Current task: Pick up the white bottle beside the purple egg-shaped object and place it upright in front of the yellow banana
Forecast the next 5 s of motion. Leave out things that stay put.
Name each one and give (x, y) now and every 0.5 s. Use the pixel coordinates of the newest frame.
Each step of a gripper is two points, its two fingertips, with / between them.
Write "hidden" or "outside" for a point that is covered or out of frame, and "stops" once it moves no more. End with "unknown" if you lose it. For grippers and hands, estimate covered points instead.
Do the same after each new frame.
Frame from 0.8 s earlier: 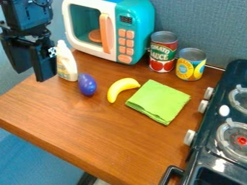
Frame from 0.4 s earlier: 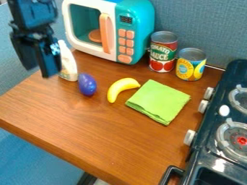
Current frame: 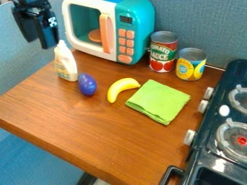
white plastic bottle: (66, 63) (66, 63) (66, 63) (66, 63) (66, 63) (66, 63) (66, 63) (66, 62) (67, 63) (60, 64) (79, 86)
black robot gripper: (34, 40)/(49, 47) (30, 40)/(46, 47) (29, 45)/(47, 52) (35, 36)/(52, 41) (40, 39)/(57, 44) (42, 44)/(59, 48) (49, 46)/(65, 51) (54, 48)/(68, 52) (58, 48)/(65, 50) (50, 45)/(59, 48) (69, 66)/(79, 70)

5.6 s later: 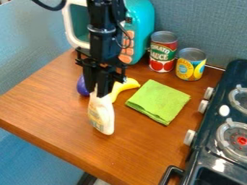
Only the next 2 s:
white plastic bottle: (101, 112) (110, 114) (120, 115) stops
black robot gripper: (93, 91)/(102, 95) (101, 94)/(113, 100) (110, 98)/(124, 105) (91, 83)/(111, 92) (80, 74)/(103, 84)

